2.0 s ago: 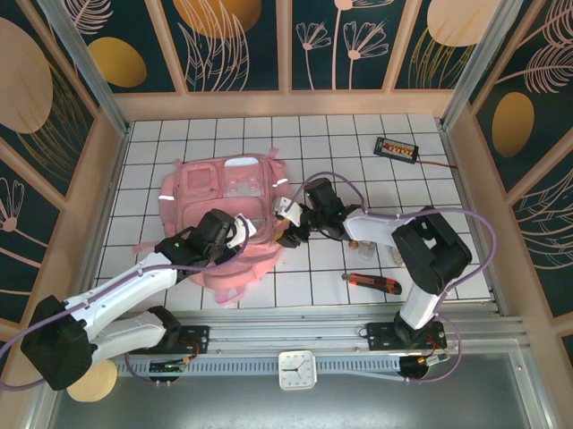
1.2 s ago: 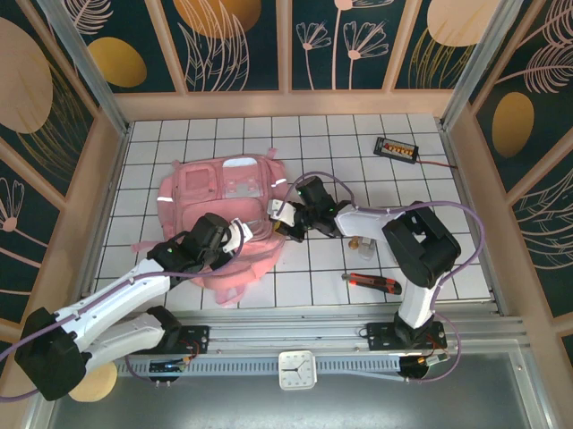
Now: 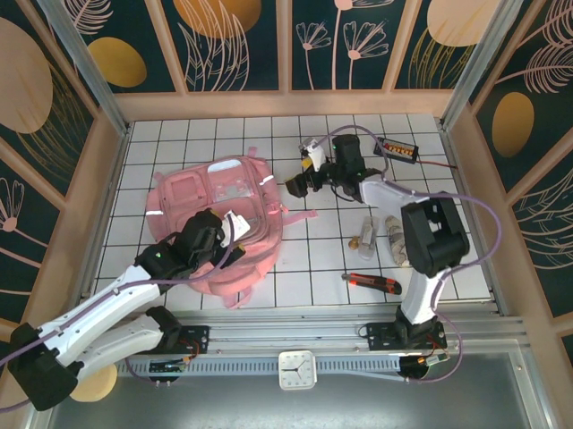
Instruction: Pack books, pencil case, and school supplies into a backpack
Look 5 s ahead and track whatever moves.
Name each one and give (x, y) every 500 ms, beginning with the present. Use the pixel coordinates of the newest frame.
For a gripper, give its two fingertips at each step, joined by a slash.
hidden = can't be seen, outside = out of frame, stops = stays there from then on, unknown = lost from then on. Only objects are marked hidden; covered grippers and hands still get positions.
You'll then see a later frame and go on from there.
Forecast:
pink backpack: (218, 224) (218, 224) (218, 224) (218, 223) (218, 217) (218, 209) stops
robot's left gripper: (220, 218)/(241, 243) (193, 207)/(219, 223) (187, 207)/(215, 196) (190, 265)/(205, 247) (179, 252)/(189, 237) (163, 226)/(179, 210) (163, 226)/(180, 211) stops
robot's right gripper: (285, 182)/(300, 162) (260, 201)/(263, 178) (262, 165)/(277, 153) (299, 132)/(309, 138) (281, 144)/(295, 147) (254, 210)/(259, 190) (244, 219)/(246, 193) (243, 221)/(244, 200) (244, 223)/(244, 208) (245, 221)/(245, 215) (247, 221)/(247, 221)

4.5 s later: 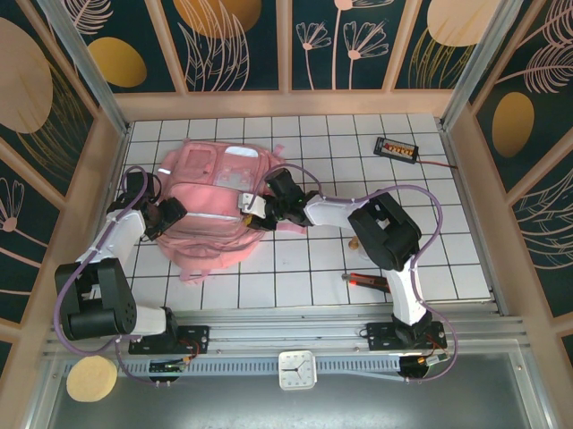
pink backpack: (218, 206) (218, 207) (226, 207) (237, 207) (247, 209) (251, 213) (254, 212) (261, 212) (268, 213) (267, 213) (254, 209)
robot's left gripper: (164, 227)/(181, 212) (166, 228)/(183, 213) (180, 231)/(194, 216) (193, 228)/(207, 216) (199, 219)/(206, 213) (197, 211)/(203, 206) (191, 215)/(217, 199) (207, 212)/(225, 202) (226, 206)/(227, 206) (227, 210)/(227, 209) (218, 220)/(218, 219)
robot's right gripper: (245, 221)/(245, 215) (247, 222)/(247, 221) (246, 235)/(246, 234) (253, 236)/(253, 236) (253, 246)/(253, 246) (239, 250)/(239, 250) (265, 252)/(266, 252) (279, 243)/(280, 243) (266, 251)/(266, 251) (255, 252)/(255, 252) (241, 227)/(241, 227)

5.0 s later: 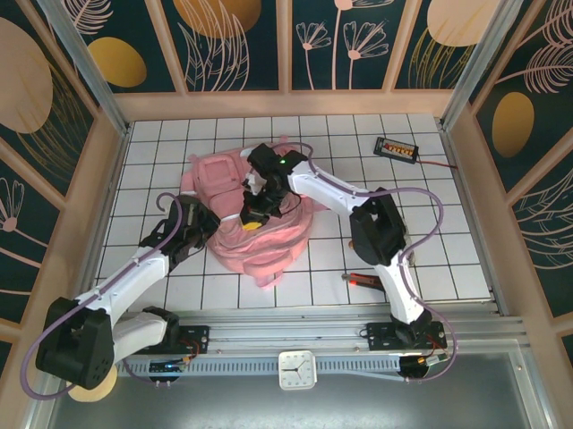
robot's left gripper: (218, 220)/(218, 219) (214, 223)/(225, 213) (198, 212)/(221, 195) (224, 214)/(224, 213) (228, 214)/(229, 214) (221, 206)/(221, 206) (220, 213)/(233, 205) (236, 201)/(262, 210) (268, 216)/(287, 239) (271, 218)/(285, 240) (281, 217)/(281, 217)
robot's right gripper: (241, 227)/(241, 227) (246, 240)/(247, 240) (254, 242)/(255, 242) (264, 238)/(264, 238) (251, 252)/(251, 252) (229, 245)/(230, 245) (243, 235)/(256, 241) (287, 213)/(303, 223) (314, 203)/(332, 214) stops

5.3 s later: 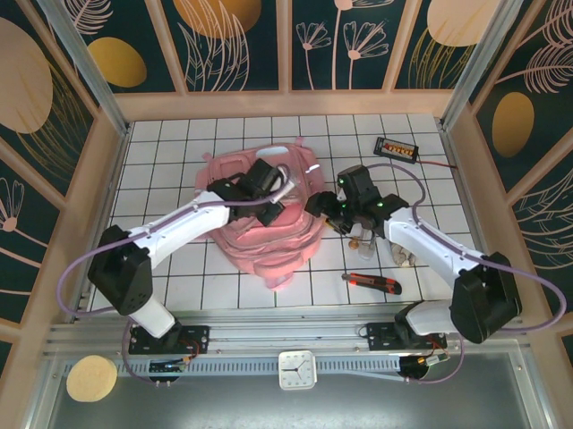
pink backpack: (262, 210) (254, 208) (247, 210) (248, 210) (248, 210) (248, 210) (248, 210) (248, 210) (248, 210) (248, 210) (243, 208)
beige patterned fabric pencil case: (398, 241) (398, 241) (398, 241) (398, 241) (398, 241) (400, 241) (391, 223) (380, 200) (358, 181) (296, 177) (274, 173)
robot's left gripper: (275, 206)/(275, 206) (269, 191)/(269, 191) (255, 181)/(255, 181) (255, 187)/(256, 188) (253, 189)/(254, 189) (253, 189)/(254, 189) (254, 189)/(254, 189) (254, 190)/(255, 190) (256, 190)/(257, 190) (255, 189)/(256, 189) (251, 187)/(252, 187)
robot's right gripper: (306, 208)/(322, 218) (284, 203)/(302, 209) (283, 193)/(302, 195) (334, 164)/(362, 173) (368, 211)/(397, 222) (387, 228)/(415, 239) (391, 232)/(413, 242) (398, 224)/(413, 231) (352, 163)/(366, 173) (292, 159)/(305, 169) (270, 155)/(283, 164)

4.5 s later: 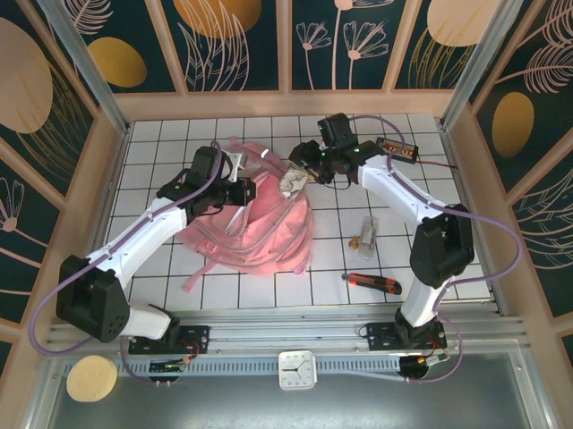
pink backpack: (248, 210) (243, 208) (234, 212) (227, 216) (225, 218) (225, 219) (225, 220) stops
beige patterned fabric pencil case: (296, 177) (274, 173) (261, 180) (255, 187) (256, 188) (257, 187) (257, 190) (257, 192) (257, 194) (255, 199) (251, 203)
robot's left gripper: (255, 189)/(256, 189) (251, 187)/(251, 187) (246, 185)/(246, 185) (246, 193)/(246, 193) (246, 198)/(247, 198) (245, 198)/(246, 198) (246, 199)/(247, 199) (247, 201)/(248, 201) (247, 202)/(248, 202) (245, 196)/(245, 196) (232, 189)/(232, 189)
robot's right gripper: (292, 159)/(305, 168) (269, 155)/(283, 164) (253, 165)/(266, 175) (245, 173)/(262, 184) (251, 187)/(273, 200) (270, 166)/(284, 172) (259, 178)/(266, 178) (261, 175)/(268, 173) (263, 184)/(266, 183) (256, 196)/(260, 196) (248, 203)/(254, 204)

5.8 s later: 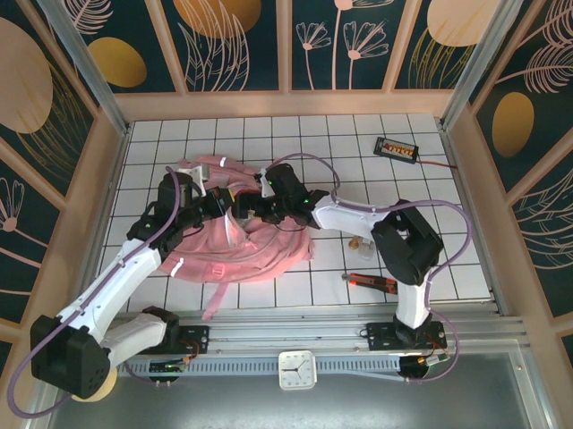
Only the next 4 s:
small clear stapler: (368, 238) (368, 238) (368, 238) (368, 238) (368, 238) (368, 238) (371, 238) (376, 231) (383, 199)
robot's right gripper: (228, 211)/(250, 212) (239, 207)/(264, 209) (272, 186)/(288, 189) (366, 231)/(390, 242) (368, 231)/(391, 240) (358, 221)/(381, 229) (364, 223)/(379, 228) (376, 220)/(388, 223) (371, 175)/(383, 180)

